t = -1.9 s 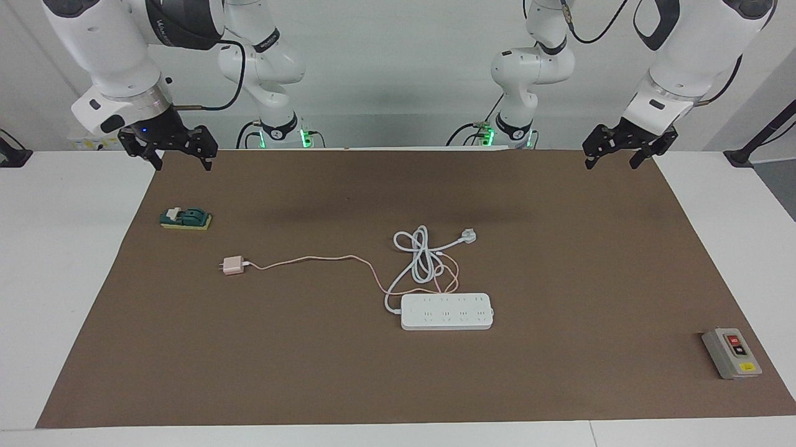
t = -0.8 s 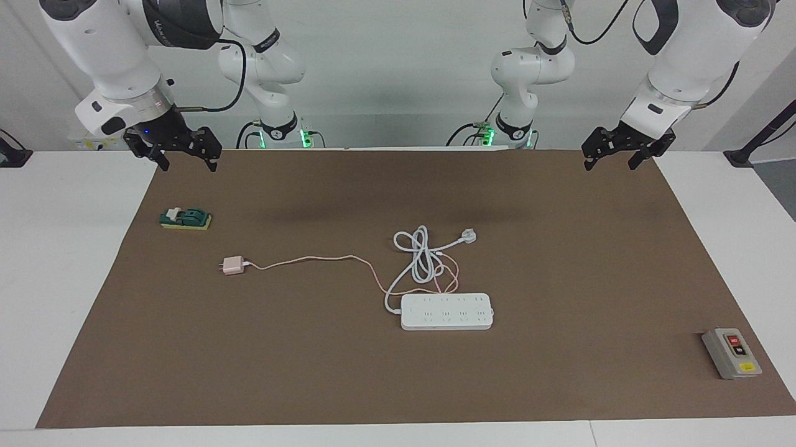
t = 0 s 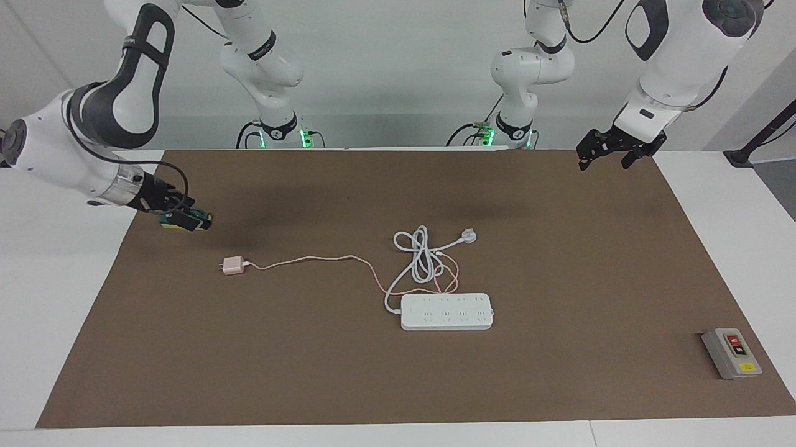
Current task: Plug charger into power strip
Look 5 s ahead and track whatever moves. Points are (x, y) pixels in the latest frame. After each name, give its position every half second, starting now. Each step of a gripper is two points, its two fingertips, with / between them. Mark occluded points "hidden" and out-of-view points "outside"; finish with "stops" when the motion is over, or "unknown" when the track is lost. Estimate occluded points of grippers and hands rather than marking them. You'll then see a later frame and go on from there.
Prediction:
pink charger: (233, 264) (233, 264) (233, 264) (233, 264) (236, 262) (272, 247) (352, 230) (433, 216) (464, 217) (471, 220) (471, 222)
robot's left gripper: (584, 167)/(624, 165) (583, 166)/(622, 164) (582, 166)/(621, 164) (582, 166)/(621, 164) (585, 166)/(624, 164) (585, 166)/(624, 163) (574, 165)/(606, 167) (574, 186)/(585, 196) (550, 209)/(555, 230) (524, 219)/(524, 244) (497, 219)/(495, 246)
robot's right gripper: (193, 204)/(209, 225) (216, 228)/(221, 255) (227, 243)/(229, 270) (234, 250)/(236, 275) (238, 258)/(239, 271) (265, 245)/(268, 262) (357, 224)/(360, 242) (437, 210)/(442, 227) (461, 212)/(465, 229) (466, 215)/(470, 232) (466, 217)/(470, 233)

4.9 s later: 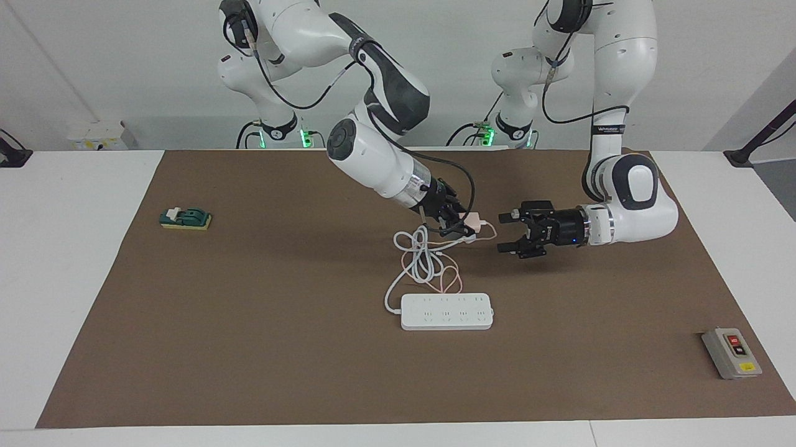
pink charger: (471, 222) (470, 223) (470, 223) (470, 223) (470, 223) (470, 223) (472, 223) (504, 229) (532, 238) (524, 250) (510, 267)
robot's left gripper: (502, 220)/(500, 248) (484, 208)/(478, 236) (475, 205)/(468, 229) (477, 207)/(468, 230) (472, 212)/(466, 230) (468, 219)/(465, 226) (470, 218)/(468, 226) (504, 225)/(503, 233) (534, 230)/(537, 238) (519, 243)/(525, 251) (509, 262)/(516, 272)
robot's right gripper: (466, 217)/(470, 233) (466, 217)/(470, 234) (465, 218)/(469, 235) (465, 218)/(469, 235) (465, 218)/(469, 235) (465, 218)/(469, 235) (463, 214)/(468, 239) (442, 220)/(444, 255) (366, 227)/(365, 264) (287, 221)/(300, 249) (220, 214)/(254, 223)

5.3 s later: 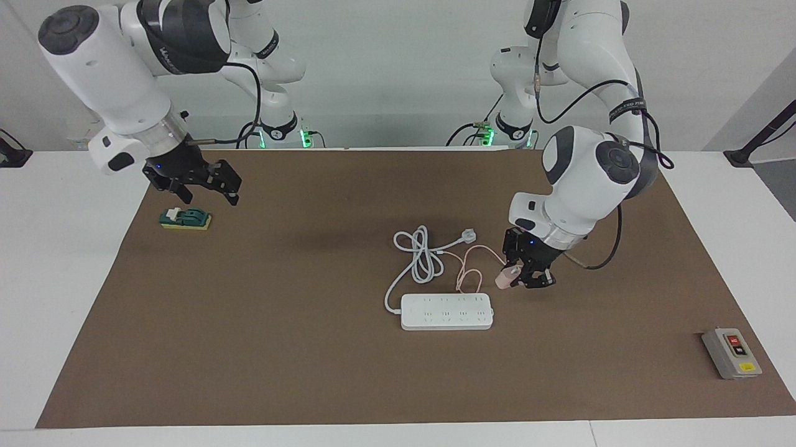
pink charger: (507, 277) (496, 284) (489, 288) (487, 289) (485, 290) (484, 292) stops
robot's left gripper: (508, 272)/(515, 283) (495, 280)/(499, 291) (493, 285)/(496, 296) (492, 288)/(495, 298) (489, 287)/(492, 297) (488, 289)/(492, 299) stops
robot's right gripper: (191, 200)/(234, 201) (177, 170)/(222, 167) (174, 173)/(220, 172) (183, 173)/(228, 172) (183, 174)/(228, 172) stops

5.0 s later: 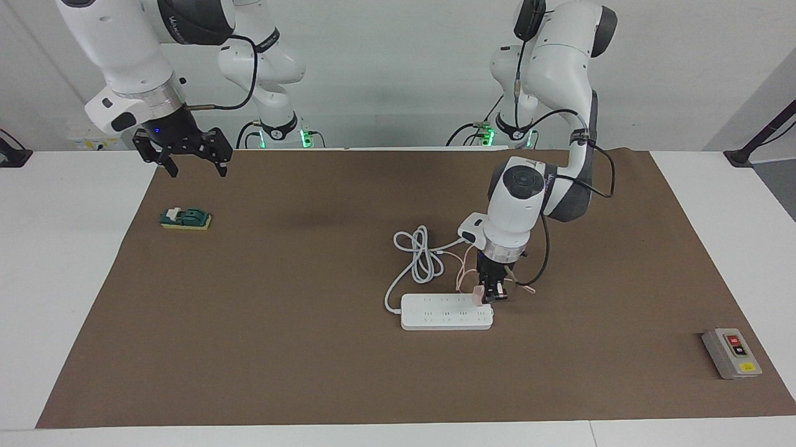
robot's left gripper: (483, 292)/(486, 301) (484, 290)/(487, 300) (483, 290)/(487, 299) (482, 288)/(485, 298) (482, 289)/(485, 298) (482, 290)/(485, 300) (482, 291)/(484, 301) (481, 291)/(484, 302) (481, 291)/(484, 302) (476, 269)/(490, 302) (501, 208)/(529, 237)

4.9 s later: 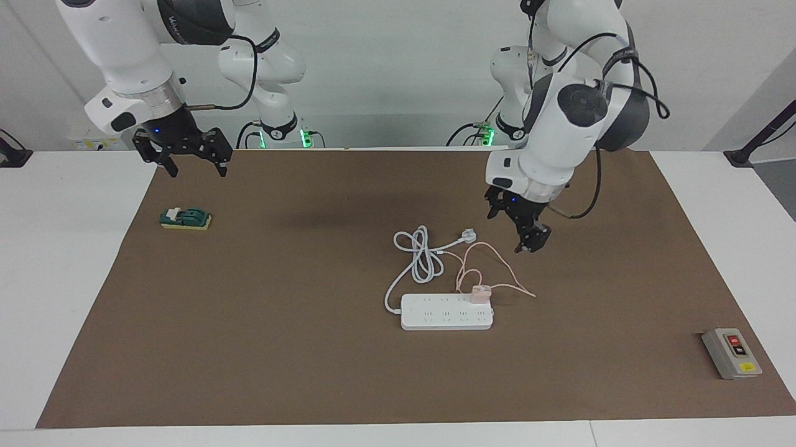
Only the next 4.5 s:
robot's left gripper: (493, 220)/(518, 250) (553, 155)/(593, 177) (581, 146)/(625, 155) (576, 140)/(619, 145) (581, 140)/(625, 143) (586, 148)/(628, 150) (591, 152)/(633, 153) (591, 157)/(633, 158) (588, 162)/(630, 164) (587, 165)/(628, 166)

